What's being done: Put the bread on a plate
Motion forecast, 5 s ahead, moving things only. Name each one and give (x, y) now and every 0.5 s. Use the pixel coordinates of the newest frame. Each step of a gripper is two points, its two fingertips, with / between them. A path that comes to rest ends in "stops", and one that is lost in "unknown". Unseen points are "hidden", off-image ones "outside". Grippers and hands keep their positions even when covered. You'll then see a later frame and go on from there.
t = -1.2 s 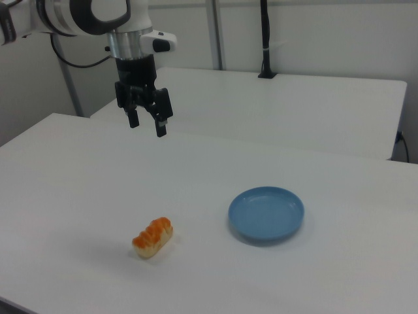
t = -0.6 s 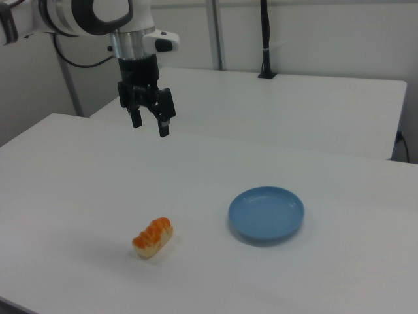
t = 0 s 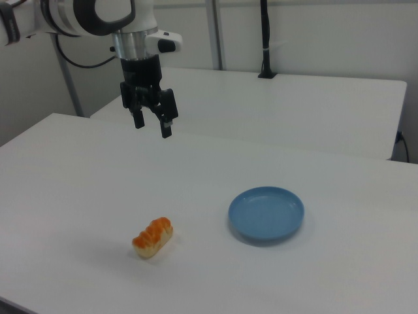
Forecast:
golden bread roll: (153, 237) (153, 237) (153, 237) (153, 237) (153, 237) (153, 237) (153, 236) (153, 216) (152, 195) (189, 191) (233, 190)
gripper: (166, 136)/(141, 128) (166, 136)/(141, 128) (166, 138)/(140, 131) (166, 159)/(140, 150) (162, 194)/(135, 185) (161, 224)/(136, 217) (166, 237)/(141, 229) (161, 242)/(150, 240) (155, 208)/(145, 206) (212, 179)/(203, 176) (251, 194)/(242, 189)

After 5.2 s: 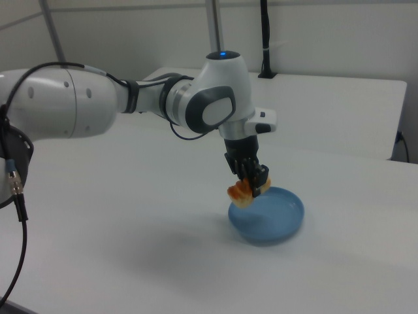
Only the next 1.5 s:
golden bread roll: (250, 190) (255, 197) (261, 205) (265, 209)
gripper: (256, 195)/(247, 190) (264, 205)/(254, 198) (269, 205)/(250, 190) (222, 161)/(200, 150)

